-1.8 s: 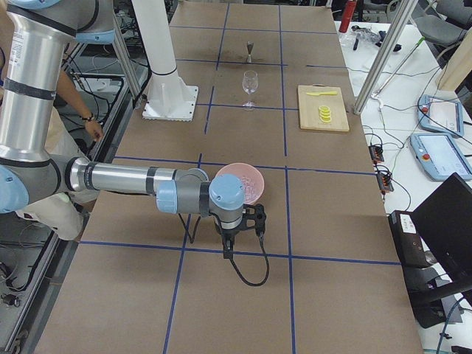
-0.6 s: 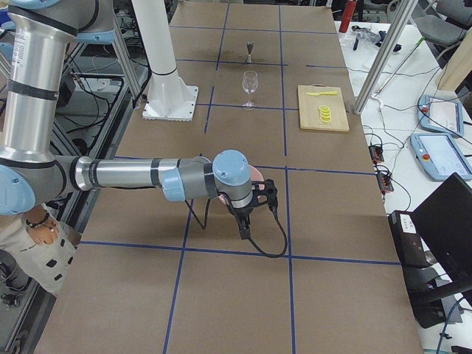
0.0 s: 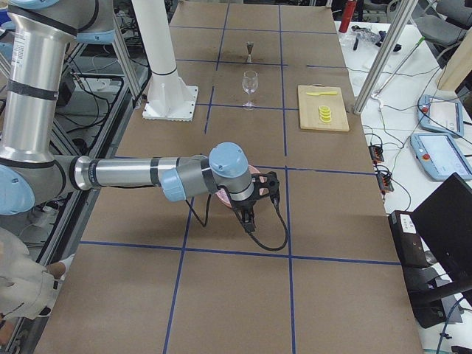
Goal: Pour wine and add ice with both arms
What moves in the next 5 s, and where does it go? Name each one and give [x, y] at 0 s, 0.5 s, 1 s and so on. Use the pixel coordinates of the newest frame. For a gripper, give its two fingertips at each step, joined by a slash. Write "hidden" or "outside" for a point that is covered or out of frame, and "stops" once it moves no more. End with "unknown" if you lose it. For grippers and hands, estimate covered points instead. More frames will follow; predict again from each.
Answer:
robot's left gripper: outside outside [274, 14]/[267, 19] [261, 32]/[257, 38] [252, 42]/[249, 48] [251, 50]/[249, 57] [252, 53]/[250, 58] stops
robot's right gripper: [250, 202]/[253, 227] [253, 198]/[257, 223] [256, 193]/[261, 217] [253, 195]/[258, 219] [251, 196]/[256, 221] stops

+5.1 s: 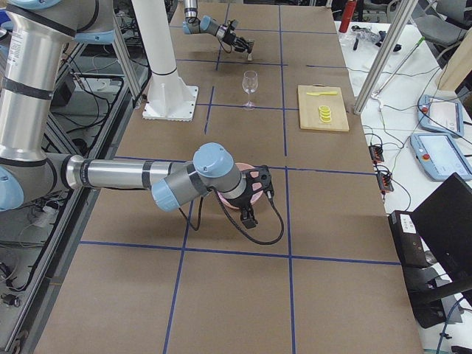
steel jigger: [250, 50] [251, 49] [254, 52] [258, 58] [260, 61] [262, 62] [259, 61] [257, 60] [257, 58] [257, 56] [258, 54]
robot's left gripper: [251, 55]/[250, 57] [251, 52]/[249, 54] [256, 57]/[254, 58] [261, 65]/[259, 67] [261, 66]/[259, 69] [264, 65]/[262, 68] [263, 63]/[261, 67] [260, 65]/[258, 69] [260, 62]/[259, 65] [260, 61]/[259, 64] [261, 58]/[260, 61]

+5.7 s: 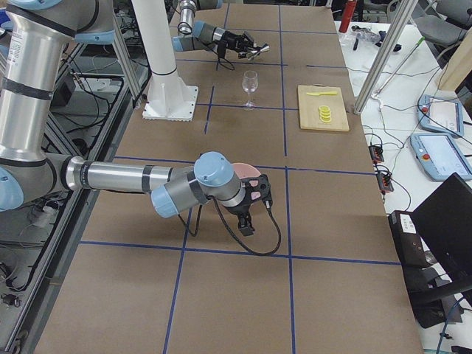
steel jigger: [259, 51] [256, 43] [254, 35] [251, 30] [250, 32] [248, 33] [248, 39] [248, 45] [248, 48] stops
robot's left gripper: [261, 54]/[260, 57] [261, 47]/[260, 51] [258, 42]/[257, 46] [253, 32]/[252, 35] [251, 32]/[249, 35] [250, 37]/[248, 39] [249, 45]/[248, 46] [249, 51]/[248, 52] [249, 54]/[248, 56] stops

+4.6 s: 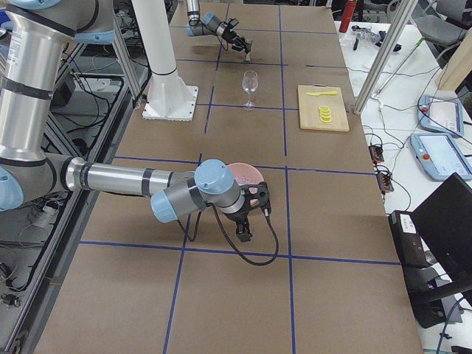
robot's left gripper: [249, 56]/[248, 57] [249, 57]/[248, 58] [249, 57]/[247, 59] [250, 54]/[245, 59] [253, 46]/[248, 53] [257, 39]/[252, 45] [271, 30]/[265, 38] [288, 10]/[282, 20] outside outside outside/[255, 3]

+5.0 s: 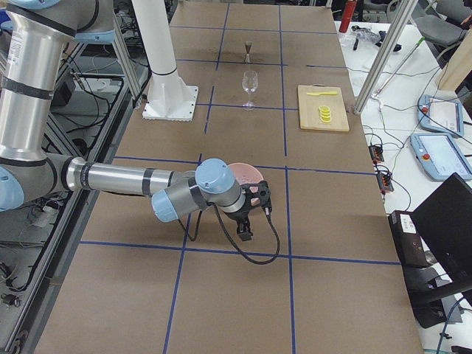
clear ice cube: hidden hidden [235, 191] [235, 191] [235, 191] [235, 191] [236, 185] [243, 165] [248, 141] [248, 110] [247, 78]
robot's right gripper: [247, 209]/[250, 234] [249, 184]/[252, 208] [249, 166]/[249, 186] [244, 172]/[243, 188] [240, 179]/[239, 193] [238, 181]/[238, 192] [238, 183]/[238, 187] [241, 170]/[241, 174] [252, 140]/[252, 144] [252, 98]/[253, 101] [246, 75]/[246, 78]

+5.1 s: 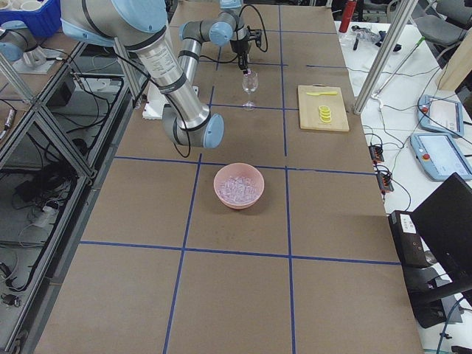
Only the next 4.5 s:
clear ice cube: [247, 72] [248, 72] [249, 73] [250, 79] [250, 85] stops
robot's right gripper: [246, 73]/[246, 76] [246, 71]/[246, 74] [249, 72]/[248, 75] [248, 70]/[248, 76] [249, 67]/[249, 78] [263, 87]/[266, 99] [269, 138]/[278, 152] [248, 204]/[252, 225] [232, 225]/[232, 250] [230, 227]/[229, 252]

